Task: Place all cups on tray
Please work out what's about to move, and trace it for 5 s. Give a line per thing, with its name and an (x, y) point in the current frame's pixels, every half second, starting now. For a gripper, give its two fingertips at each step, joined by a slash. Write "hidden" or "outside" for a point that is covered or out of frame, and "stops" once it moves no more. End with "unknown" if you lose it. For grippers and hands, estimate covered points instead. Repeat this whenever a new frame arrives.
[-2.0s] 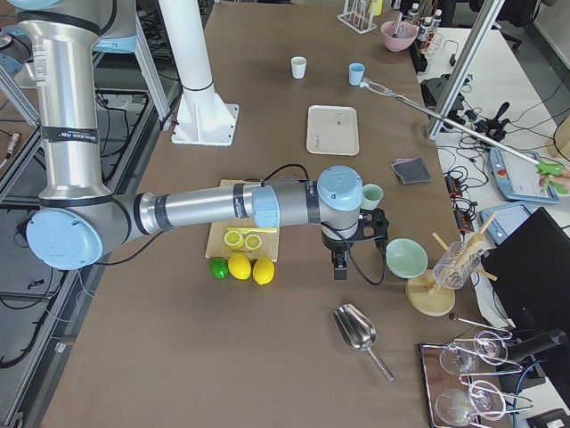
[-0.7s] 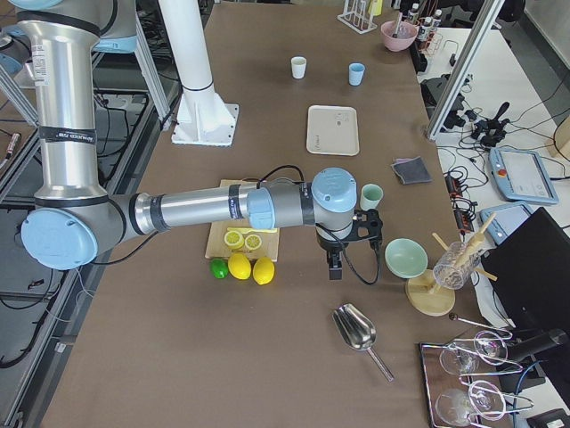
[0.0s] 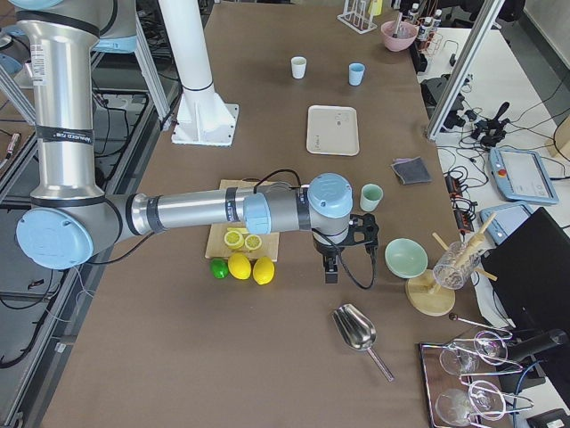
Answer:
pink cup: hidden hidden hidden hidden (305, 200) (305, 200) (305, 200) (309, 191) (317, 174) (326, 148) (328, 137)
robot's left gripper: outside outside outside outside outside/(323, 3) outside/(323, 3) outside/(324, 3) (326, 7)/(325, 12) (319, 26)/(318, 32) (308, 46)/(305, 52) (302, 55)/(299, 62)
robot's right gripper: (329, 245)/(331, 277) (328, 245)/(330, 276) (326, 226)/(330, 256) (322, 198)/(325, 224) (313, 188)/(313, 211) (309, 195)/(309, 216) (308, 199)/(308, 217) (307, 202)/(307, 206) (317, 180)/(317, 181) (330, 151)/(330, 152) (328, 143)/(328, 144)

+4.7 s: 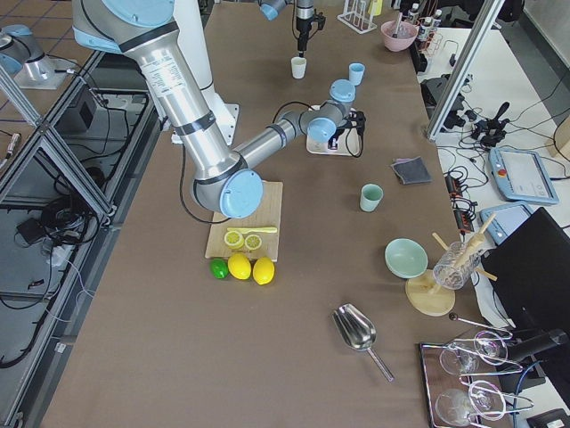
green cup: (370, 197) (370, 197) (370, 197) (370, 197) (370, 197) (370, 197) (370, 197) (370, 197) (370, 191) (370, 184) (361, 162)
white cup: (298, 67) (304, 72) (310, 77) (316, 82) (323, 93) (331, 104) stops
robot's left gripper: (305, 50)/(302, 57) (302, 57)/(299, 63) (304, 64)/(304, 64) (321, 78)/(321, 78) (333, 91)/(333, 91) (333, 97)/(333, 99) (334, 91)/(334, 100) (341, 84)/(341, 93) (356, 64)/(355, 74) (360, 50)/(358, 59) (359, 55)/(356, 64)
robot's right gripper: (330, 147)/(330, 148) (326, 141)/(326, 142) (322, 140)/(322, 140) (325, 136)/(325, 145) (346, 135)/(345, 155) (371, 171)/(372, 192) (377, 192)/(378, 213) (368, 194)/(368, 215) (364, 201)/(364, 214) (368, 194)/(368, 195) (362, 158)/(362, 159)

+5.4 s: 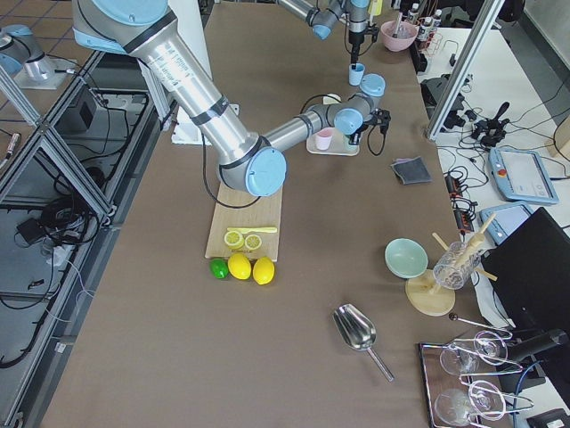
blue cup: (356, 74) hidden (351, 96) (349, 101) (347, 107) stops
robot's left gripper: (356, 61)/(353, 69) (358, 70)/(358, 70) (358, 84)/(358, 84) (348, 99)/(348, 100) (354, 95)/(354, 99) (361, 55)/(360, 62) (360, 16)/(356, 23) outside/(343, 1) outside/(328, 1) outside/(324, 2) outside
robot's right gripper: (350, 142)/(350, 143) (342, 138)/(342, 139) (348, 132)/(347, 141) (353, 131)/(352, 149) (354, 131)/(352, 150) (365, 145)/(364, 166) (373, 196)/(376, 220) (372, 234)/(375, 264) (367, 253)/(370, 285) stops

